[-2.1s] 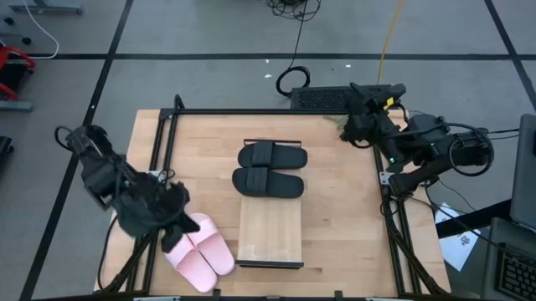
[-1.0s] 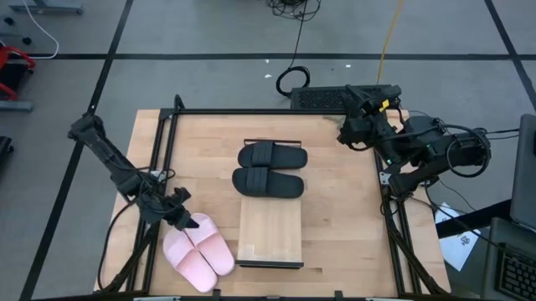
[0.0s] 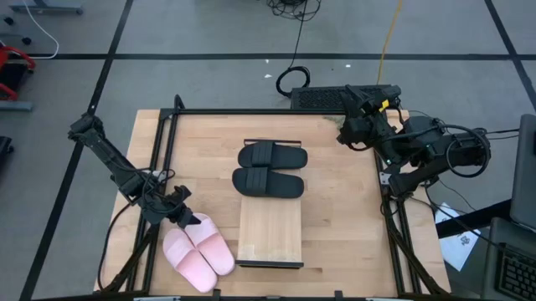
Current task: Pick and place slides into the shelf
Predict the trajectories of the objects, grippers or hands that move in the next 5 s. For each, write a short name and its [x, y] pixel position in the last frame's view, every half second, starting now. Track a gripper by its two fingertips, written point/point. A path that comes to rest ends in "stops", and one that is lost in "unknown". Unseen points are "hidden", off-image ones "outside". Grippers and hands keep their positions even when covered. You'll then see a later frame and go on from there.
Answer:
robot's left gripper: [200, 223]/[201, 223] [197, 223]/[200, 226] [197, 229]/[201, 231] [199, 230]/[202, 231] [199, 223]/[203, 225] [196, 227]/[200, 228] [196, 227]/[201, 229] [198, 229]/[201, 232] [200, 233]/[203, 235] stops

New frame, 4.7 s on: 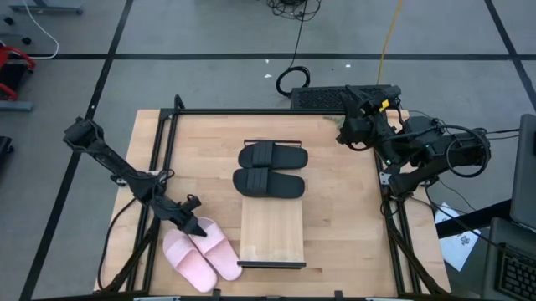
pink slide sandal: [215, 248] [206, 241] [196, 207] [184, 176] [223, 185] [253, 205] [277, 222] [275, 223] [271, 217] [271, 213] [271, 210]
robot's left gripper: [206, 236]/[206, 236] [200, 234]/[200, 234] [188, 201]/[188, 201] [177, 172]/[177, 172] [209, 180]/[209, 180] [252, 213]/[252, 213] [265, 221]/[265, 221] [265, 222]/[265, 222] [256, 216]/[256, 216] [253, 208]/[253, 208] [255, 203]/[255, 203]
robot's right gripper: [341, 93]/[345, 87] [340, 93]/[345, 87] [340, 93]/[345, 87] [340, 93]/[345, 87] [341, 92]/[346, 86] [345, 82]/[350, 76] stops

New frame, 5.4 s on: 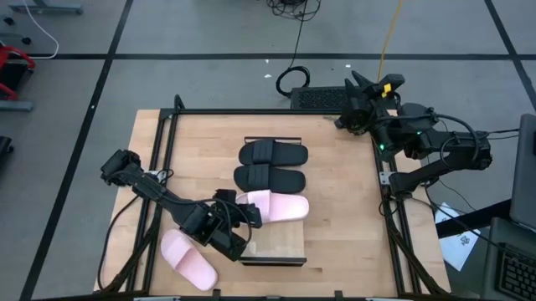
robot's left gripper: [254, 203]/[254, 203] [253, 201]/[256, 202] [252, 202]/[258, 203] [251, 203]/[257, 204] [245, 203]/[252, 204] [227, 217]/[233, 219] [187, 248]/[195, 251] [182, 245]/[189, 247] [172, 236]/[179, 237] [176, 241]/[182, 242] [175, 245]/[181, 245]

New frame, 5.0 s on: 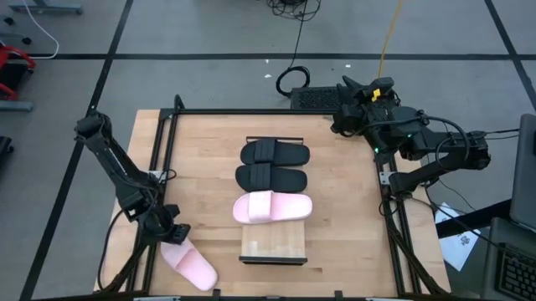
robot's left gripper: [175, 245]/[181, 245] [174, 245]/[180, 246] [175, 239]/[180, 240] [178, 243]/[183, 244] [178, 246]/[183, 247] [178, 247]/[183, 247] [181, 247]/[181, 247] [182, 244]/[182, 244] [182, 241]/[182, 241] [183, 237]/[184, 237] [184, 244]/[186, 244]

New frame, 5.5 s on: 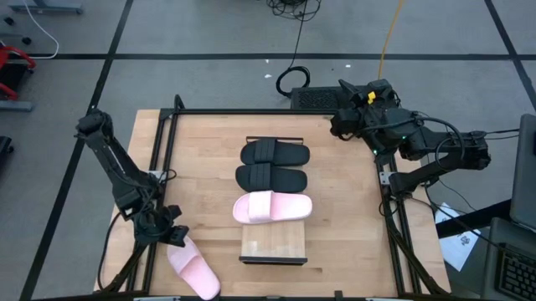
robot's left gripper: [178, 246]/[184, 248] [178, 244]/[186, 246] [179, 247]/[186, 248] [185, 249]/[191, 249] [187, 247]/[194, 248] [189, 251]/[196, 253] [193, 255]/[196, 256] [196, 253]/[196, 253] [199, 243]/[199, 243] [197, 239]/[197, 239] [195, 233]/[195, 233]

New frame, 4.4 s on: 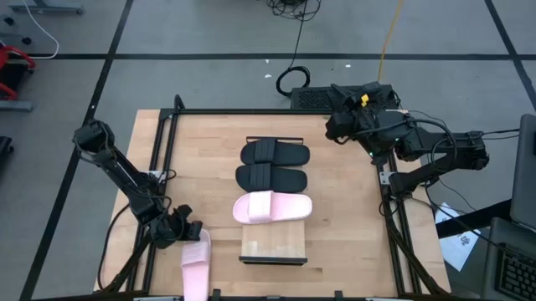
robot's left gripper: [198, 239]/[198, 239] [196, 235]/[196, 235] [195, 233]/[195, 233] [192, 231]/[195, 232] [192, 238]/[194, 240] [200, 229]/[198, 231] [204, 254]/[201, 257] [207, 299]/outside [193, 287]/[198, 292] [190, 270]/[196, 276] [192, 265]/[196, 272]
robot's right gripper: [328, 92]/[332, 86] [328, 92]/[332, 86] [328, 92]/[332, 85] [326, 96]/[330, 90] [307, 139]/[312, 133] [284, 191]/[289, 183] [296, 204]/[301, 195] [306, 203]/[311, 195] [318, 226]/[323, 217] [322, 231]/[327, 222] [322, 231]/[327, 222]

